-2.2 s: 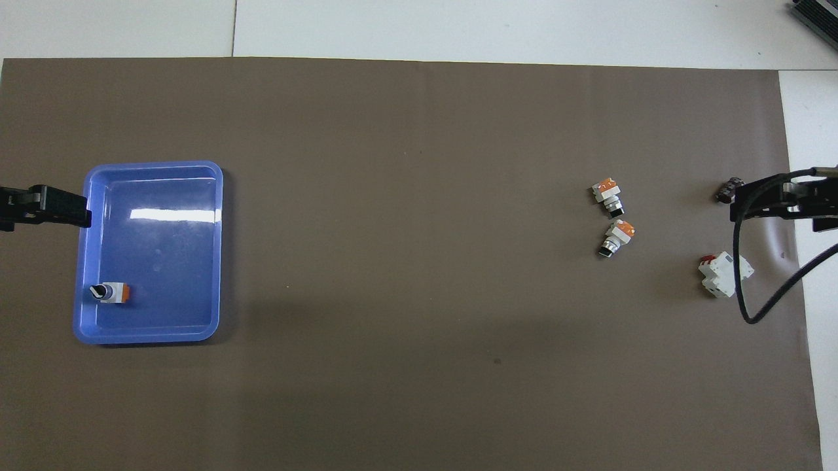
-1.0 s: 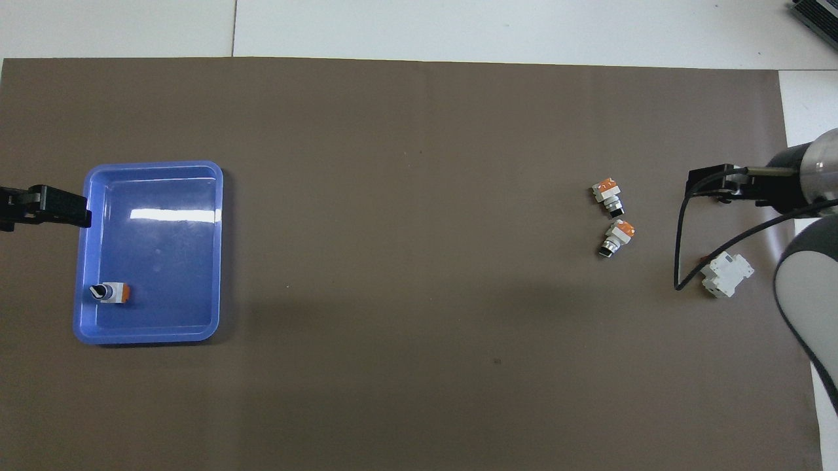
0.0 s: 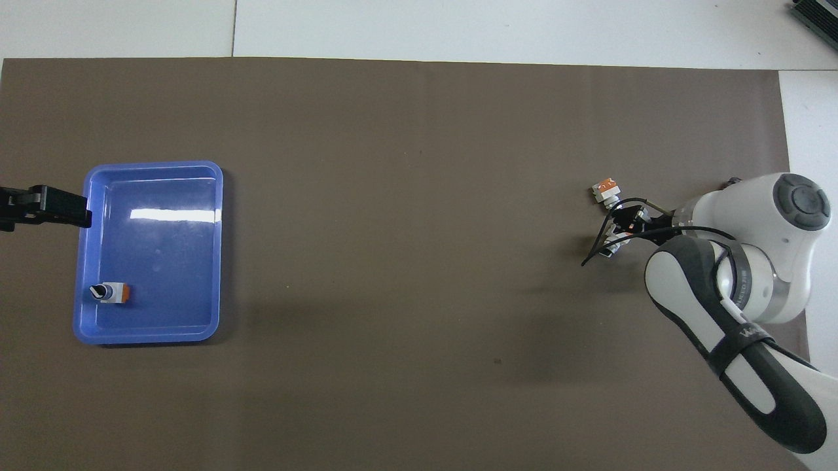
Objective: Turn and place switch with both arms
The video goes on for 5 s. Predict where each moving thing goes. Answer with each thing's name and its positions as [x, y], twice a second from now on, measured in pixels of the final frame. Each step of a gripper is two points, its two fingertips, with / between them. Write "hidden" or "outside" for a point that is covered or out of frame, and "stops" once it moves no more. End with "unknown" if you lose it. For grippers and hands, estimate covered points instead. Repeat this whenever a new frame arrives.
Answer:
white and orange rotary switch: [617, 238] [617, 238] [619, 241] [562, 222] [465, 187] [344, 211] [318, 222] [312, 227] stops
robot's left gripper: [84, 219]/[12, 223] [82, 219]/[9, 223] [75, 219]/[2, 224] [85, 218]/[15, 224] [127, 204]/[87, 229] [188, 172]/[174, 206] [214, 163]/[202, 202] [207, 158]/[194, 193] [218, 178]/[198, 198] [248, 214]/[228, 220] [259, 221]/[239, 224]
robot's right gripper: [653, 255]/[615, 228] [640, 251]/[605, 224] [630, 249]/[613, 235] [599, 233]/[587, 215] [472, 206]/[466, 178] [339, 230]/[337, 199] [318, 243]/[314, 209] [319, 242]/[317, 209] [309, 250]/[306, 216] stops

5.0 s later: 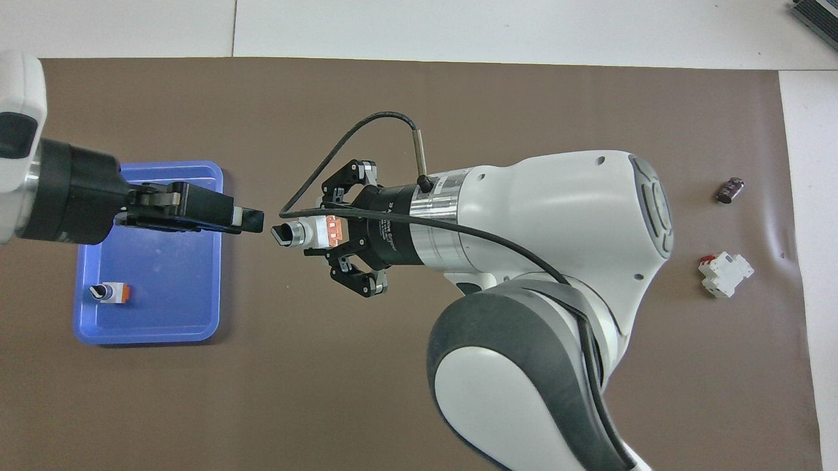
robot's left gripper: [259, 221]/[239, 224] [297, 230]/[278, 226] [290, 236]/[274, 232] [270, 233]/[255, 235] [278, 227]/[262, 236] [293, 219]/[279, 230] [295, 219]/[283, 226] [291, 223]/[284, 225] [290, 228]/[285, 229] stops

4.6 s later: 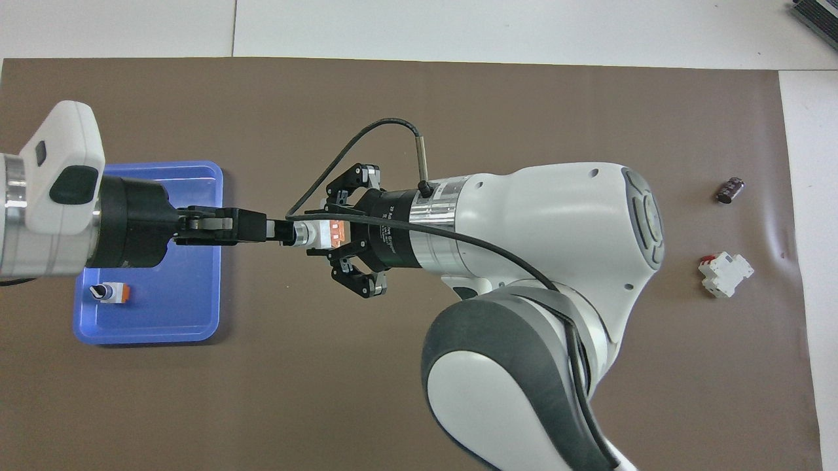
robot's left gripper: [290, 230]/[284, 230] [289, 229]/[285, 232] [289, 227]/[285, 234] [288, 226]/[287, 235] [288, 227]/[288, 236] [287, 228]/[287, 237] [287, 228]/[287, 238] [287, 229]/[287, 238] [287, 229]/[287, 238] [301, 234]/[301, 244] [296, 227]/[296, 236]
robot's right gripper: [312, 251]/[310, 218] [313, 251]/[311, 218] [314, 250]/[312, 218] [315, 250]/[313, 217] [315, 250]/[313, 217] [315, 250]/[313, 218] [315, 251]/[313, 218] [315, 251]/[313, 218] [315, 251]/[313, 218] [307, 278]/[302, 207] [321, 277]/[312, 204]

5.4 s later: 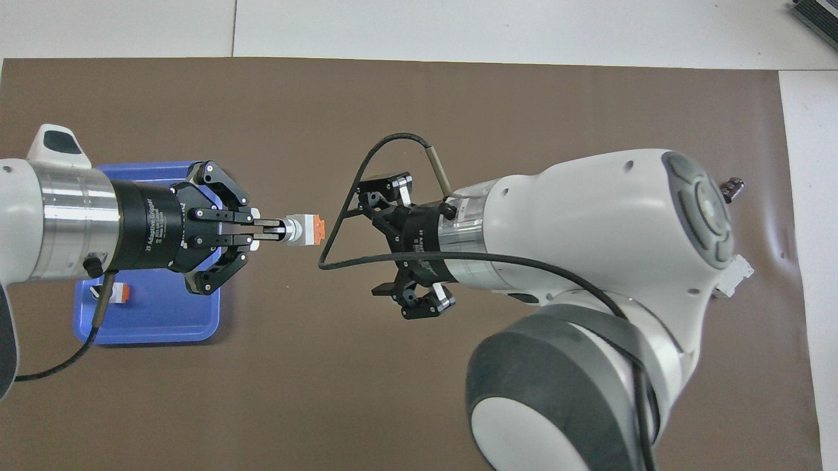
white and orange rotary switch: [300, 230] [252, 224] [149, 252] [126, 272] [142, 277] [148, 284] [147, 292] stops
robot's left gripper: [271, 225]/[271, 234] [183, 222]/[181, 230] [96, 252]/[92, 259] [105, 271]/[100, 275] [131, 269]/[125, 272] [135, 279]/[130, 281] [135, 287]/[127, 289] [131, 247]/[110, 250] [171, 221]/[148, 221] [107, 227]/[81, 227] [20, 242]/outside
robot's right gripper: [380, 288]/[354, 218] [560, 245]/[507, 204] [682, 191]/[615, 179] [724, 176]/[651, 164] [797, 176]/[719, 167] outside/[783, 194] outside/[774, 223] outside/[774, 227] stops

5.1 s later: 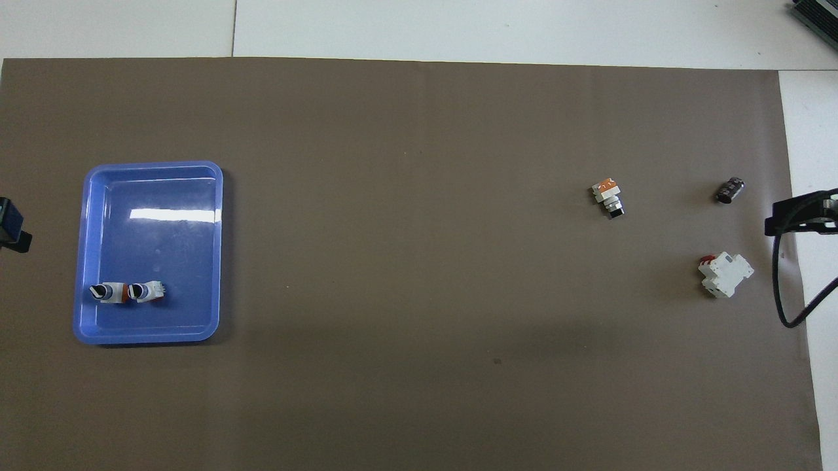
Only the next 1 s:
robot's left gripper: [20, 240]/outside [54, 214]/outside [61, 197]/outside

